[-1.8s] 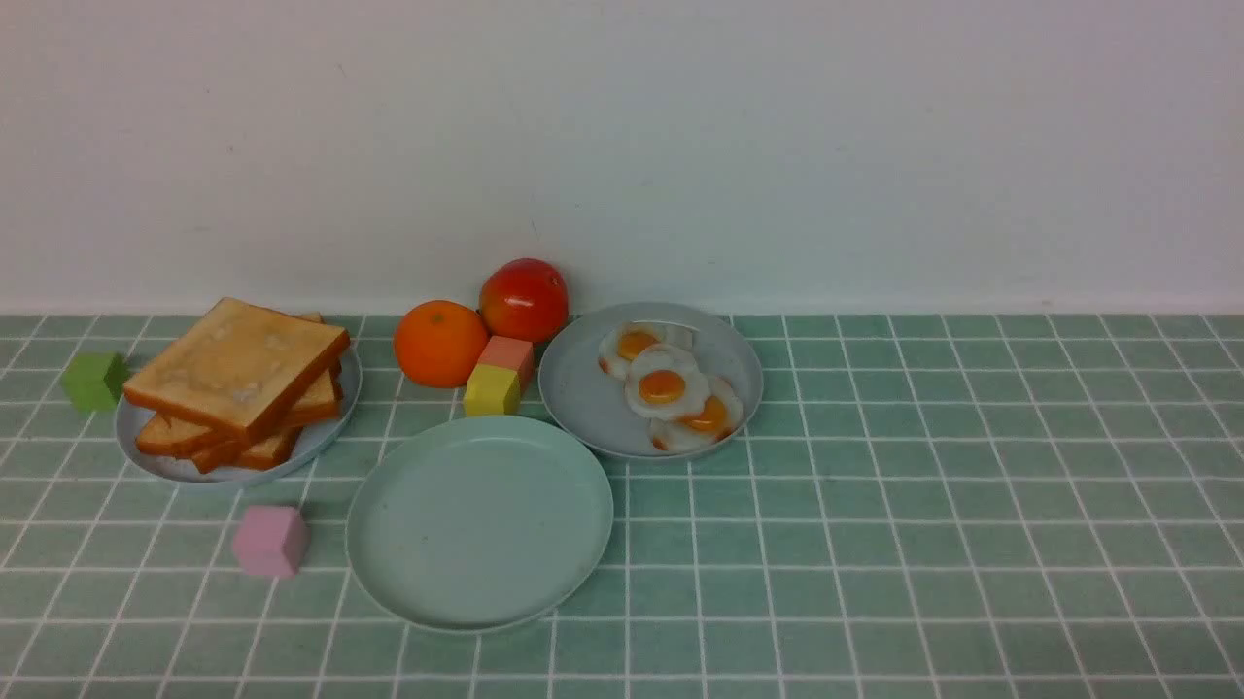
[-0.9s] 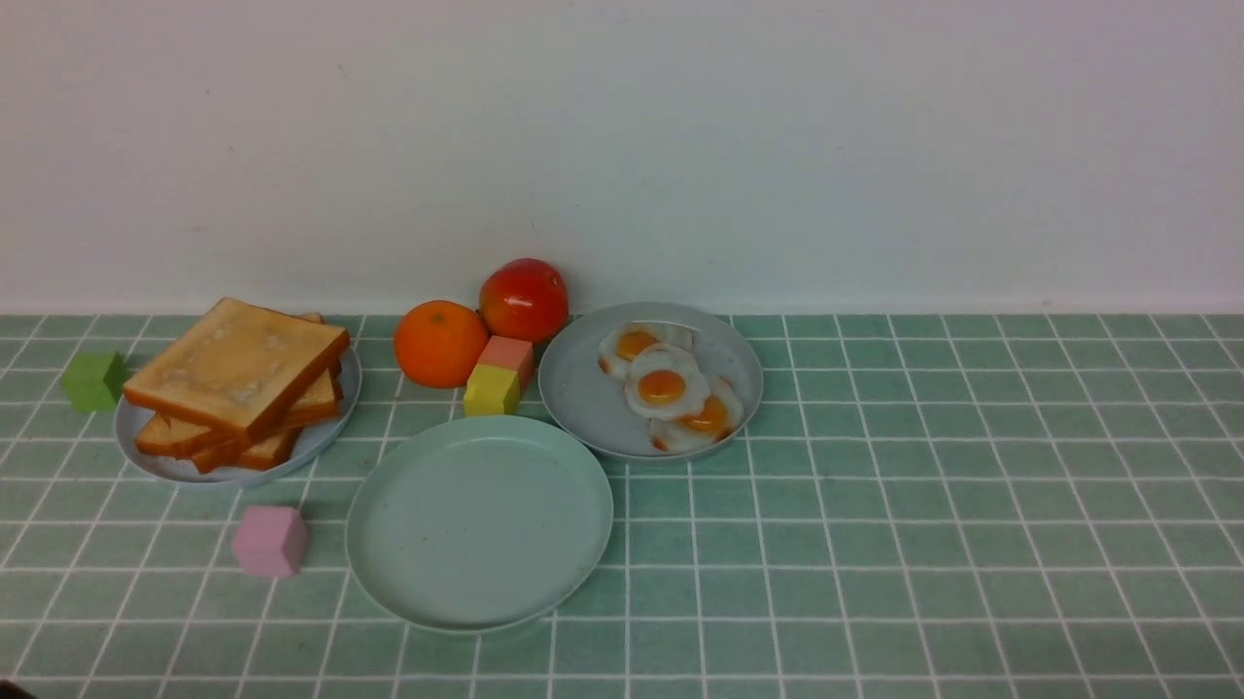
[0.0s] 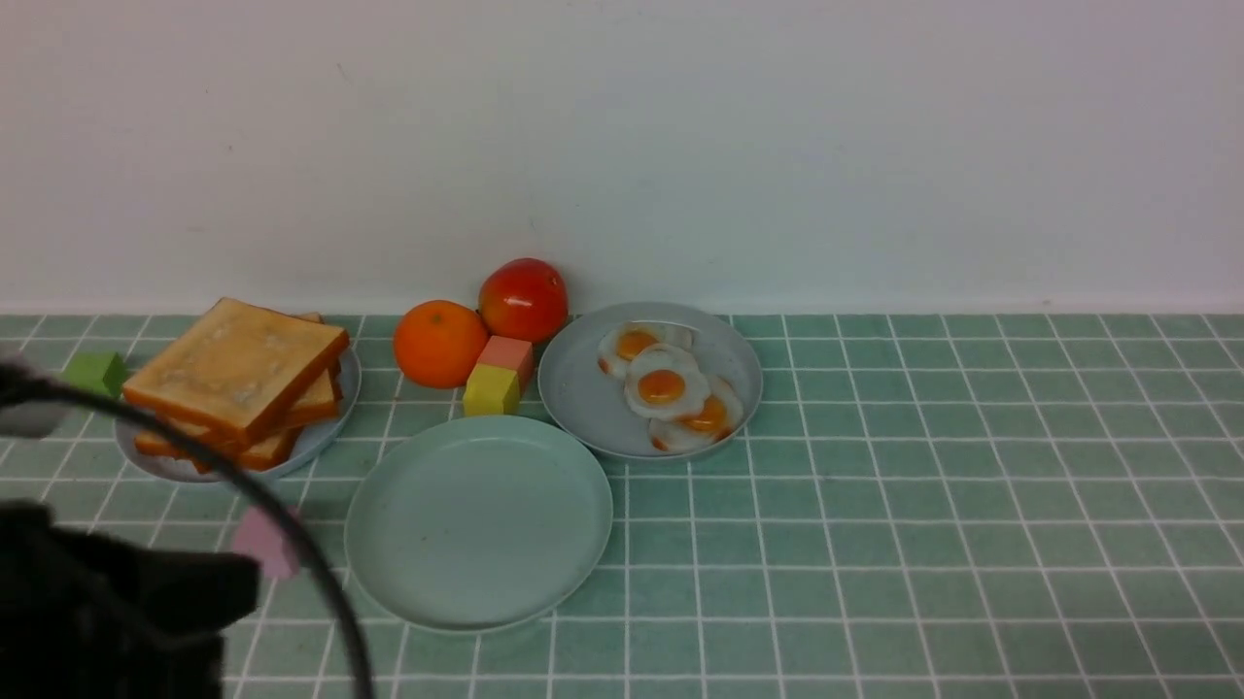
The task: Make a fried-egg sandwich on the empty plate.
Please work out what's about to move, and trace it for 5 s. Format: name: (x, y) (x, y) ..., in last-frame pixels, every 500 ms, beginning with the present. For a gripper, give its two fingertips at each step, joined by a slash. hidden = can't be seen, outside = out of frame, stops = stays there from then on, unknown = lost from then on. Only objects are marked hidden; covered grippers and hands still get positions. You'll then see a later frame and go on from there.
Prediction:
toast slice: (237, 365) (237, 365) (234, 372) (230, 376) (226, 375) (317, 425) (432, 487) (465, 527) (480, 528) stops
robot's left gripper: (228, 586)/(228, 586) (290, 497)/(290, 497) (234, 364)/(234, 364) (265, 339)/(296, 348) (275, 361)/(322, 377) (266, 313)/(282, 318) (513, 468)/(526, 478) (533, 503)/(556, 521) (497, 308)/(521, 317) (291, 430)/(291, 430) (281, 423)/(281, 423)
robot's right gripper: outside outside (1234, 560)/(1236, 559) (1211, 408)/(1216, 405) (1216, 407)/(1222, 403) (1216, 423)/(1225, 417) (1215, 428)/(1226, 420) (1203, 431)/(1241, 405) (958, 382)/(1004, 367) (749, 369)/(785, 365) (671, 352)/(706, 350)

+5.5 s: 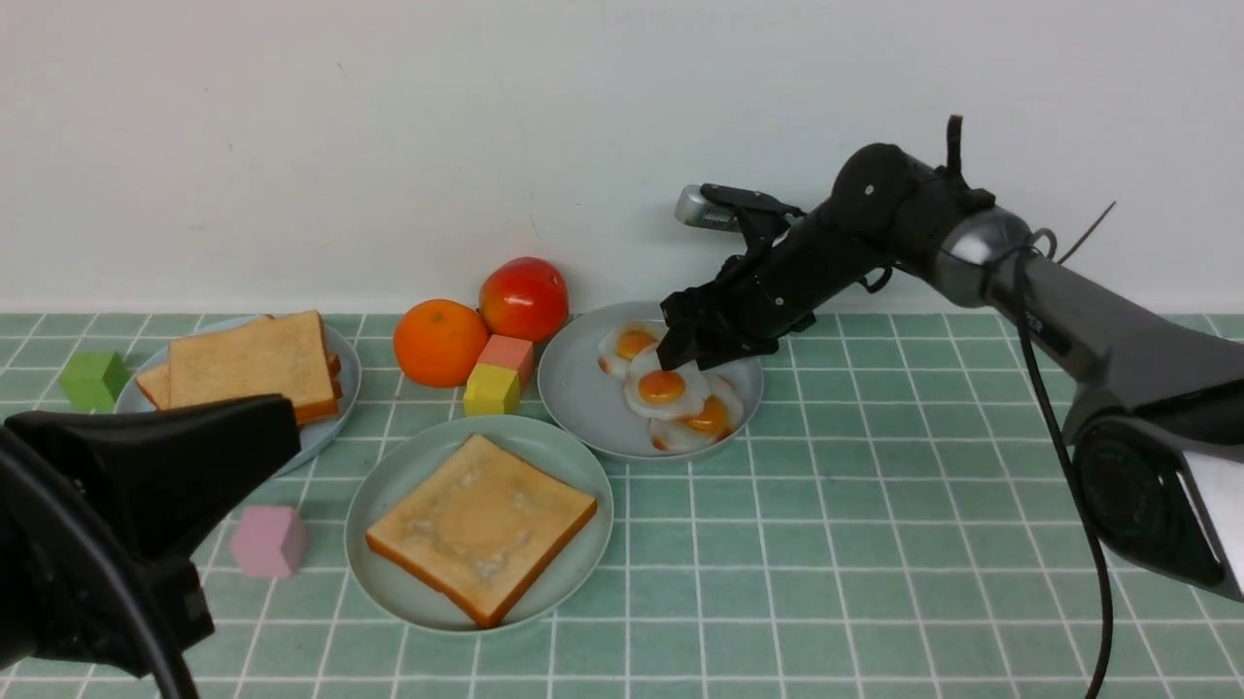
fried egg: (665, 384) (665, 387) (605, 419) (506, 471) (471, 511) (474, 524) stops
toast slice: (251, 381) (251, 381) (251, 381) (251, 381) (251, 381) (251, 381) (251, 381) (251, 381) (249, 379) (243, 369) (266, 342)
robot's left gripper: (281, 423)/(281, 423) (280, 422)/(280, 422) (249, 498)/(249, 498) (224, 537)/(224, 537) (223, 536)/(224, 537) (281, 597)/(283, 598) (342, 454)/(342, 454) (216, 384)/(222, 391) (225, 384)/(261, 436) (234, 399)/(244, 414) (237, 362)/(246, 375)
robot's right gripper: (663, 359)/(696, 359) (671, 365)/(686, 366) (672, 275)/(682, 275) (474, 418)/(487, 416) (474, 474)/(501, 473) (625, 322)/(646, 317) (1034, 365)/(1036, 364) (1151, 470)/(1154, 468) (1127, 446)/(1131, 443) (1111, 439)/(1117, 436) (1118, 463)/(1127, 457)

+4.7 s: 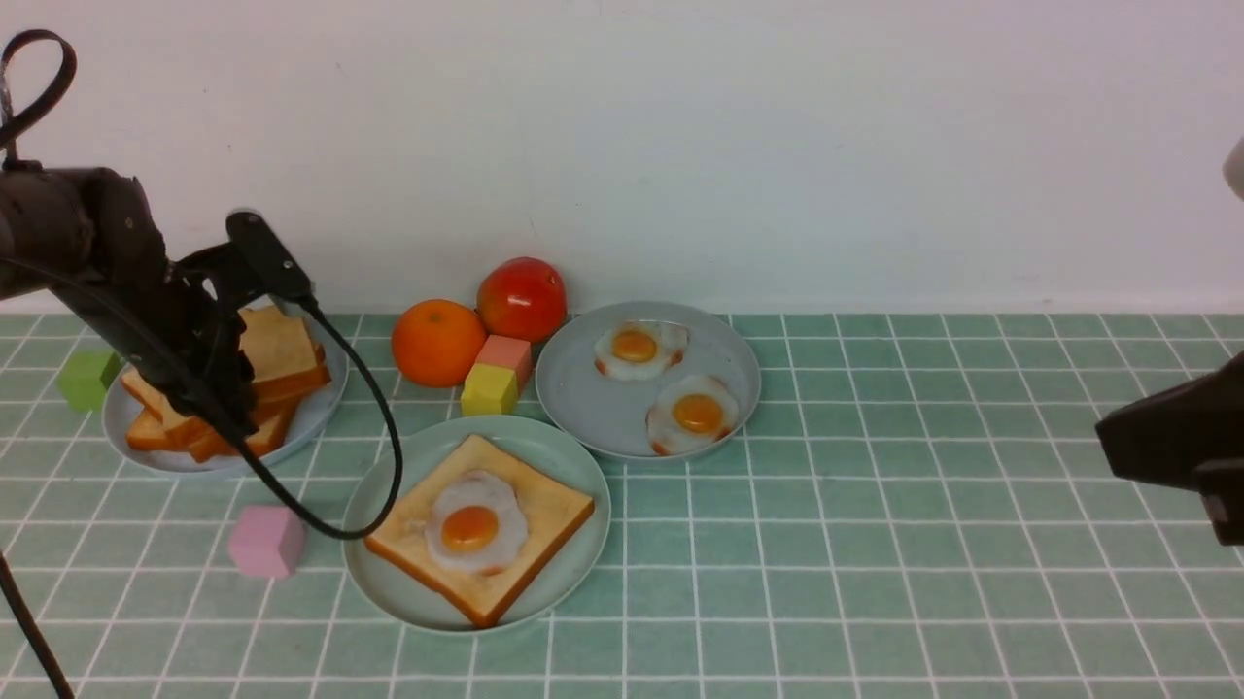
toast slice: (239, 363) (284, 328) (438, 479) (468, 513) (478, 516) stops
robot's left gripper: (234, 396)/(242, 408) (297, 345)/(310, 356) (493, 500)/(508, 513) (506, 534)/(520, 548) (508, 437)/(564, 471) (313, 492)/(313, 492) (123, 685)/(123, 685) outside outside stops
robot's right gripper: (1112, 445)/(1119, 441) (1128, 487)/(1138, 481) (1171, 507)/(1182, 499) (1187, 532)/(1198, 522) (1209, 578)/(1221, 567) outside outside (1230, 607)/(1236, 604) outside outside outside

